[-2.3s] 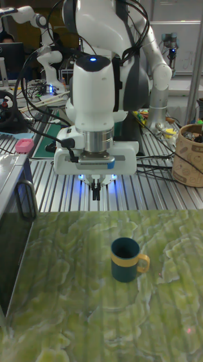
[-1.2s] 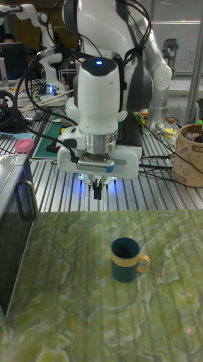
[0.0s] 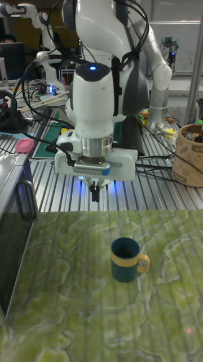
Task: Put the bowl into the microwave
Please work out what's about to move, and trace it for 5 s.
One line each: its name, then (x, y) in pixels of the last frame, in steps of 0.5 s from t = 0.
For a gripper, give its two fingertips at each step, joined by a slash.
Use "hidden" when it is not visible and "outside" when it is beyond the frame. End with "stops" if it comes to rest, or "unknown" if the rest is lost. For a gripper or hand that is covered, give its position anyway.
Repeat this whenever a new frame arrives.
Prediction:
white robot gripper with black fingers: (94, 201)/(97, 202) (91, 198)/(94, 199) (87, 196)/(91, 197) (86, 194)/(89, 195) (87, 193)/(89, 194) (87, 192)/(89, 193) (87, 192)/(88, 193) (83, 192)/(83, 194) (74, 195)/(74, 197) (71, 196)/(71, 198) (69, 196)/(69, 198)

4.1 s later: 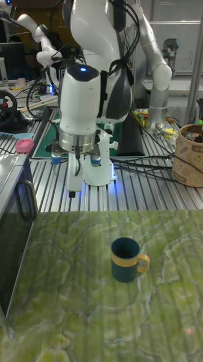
white robot gripper with black fingers: (72, 195)/(72, 197) (71, 196)/(70, 198) (69, 197)/(69, 198) (67, 197)/(67, 199) (65, 198)/(65, 200) (60, 197)/(59, 199) (47, 193)/(46, 196) (40, 190)/(38, 193) (40, 187)/(39, 190) (41, 184)/(39, 187) (41, 182)/(39, 186)

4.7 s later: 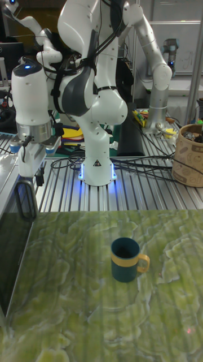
white robot gripper with black fingers: (41, 183)/(40, 186) (41, 182)/(38, 187) (42, 180)/(37, 188) (42, 179)/(36, 189) (43, 177)/(35, 190) (43, 176)/(33, 191) (42, 176)/(33, 193) (38, 179)/(31, 196) (36, 182)/(29, 199) (35, 184)/(27, 201) (35, 184)/(27, 201)

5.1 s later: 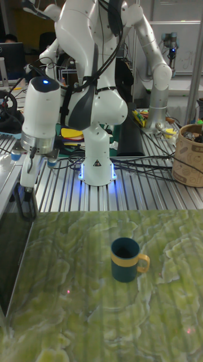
microwave door with dark glass and silver handle: (15, 236) (15, 236) (15, 236) (15, 236) (15, 236) (15, 236) (15, 236) (15, 236) (17, 236) (18, 236) (20, 237)
white robot gripper with black fingers: (35, 184)/(27, 201) (34, 185)/(27, 200) (34, 186)/(28, 198) (33, 187)/(28, 197) (33, 188)/(29, 196) (32, 189)/(29, 195) (32, 189)/(30, 194) (32, 190)/(30, 193) (36, 190)/(33, 194) (39, 190)/(36, 195) (44, 188)/(40, 196)

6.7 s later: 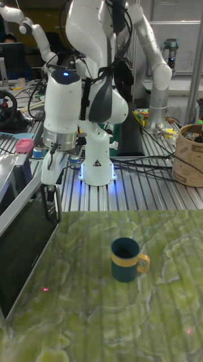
white robot gripper with black fingers: (59, 184)/(50, 201) (67, 178)/(61, 195) (65, 172)/(61, 189) (60, 165)/(59, 182) (57, 164)/(55, 181) (52, 161)/(50, 178) (47, 160)/(44, 177) (40, 160)/(37, 176) (35, 160)/(31, 176) (32, 163)/(28, 178) (34, 166)/(30, 182)

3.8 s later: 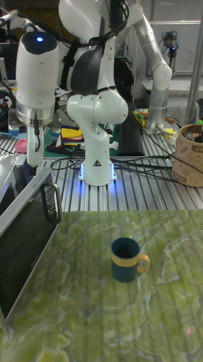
microwave door with dark glass and silver handle: (26, 238) (26, 238) (26, 238) (28, 238) (31, 239) (37, 242) (41, 244) (46, 247) (49, 248) (51, 250) (52, 251)
white robot gripper with black fingers: (36, 159)/(33, 175) (33, 162)/(29, 177) (33, 166)/(29, 182) (35, 167)/(33, 184) (40, 170)/(38, 186) (47, 173)/(47, 190) (53, 176)/(54, 193) (60, 179)/(62, 196) (64, 181)/(67, 199) (65, 184)/(69, 201) (68, 185)/(73, 202)

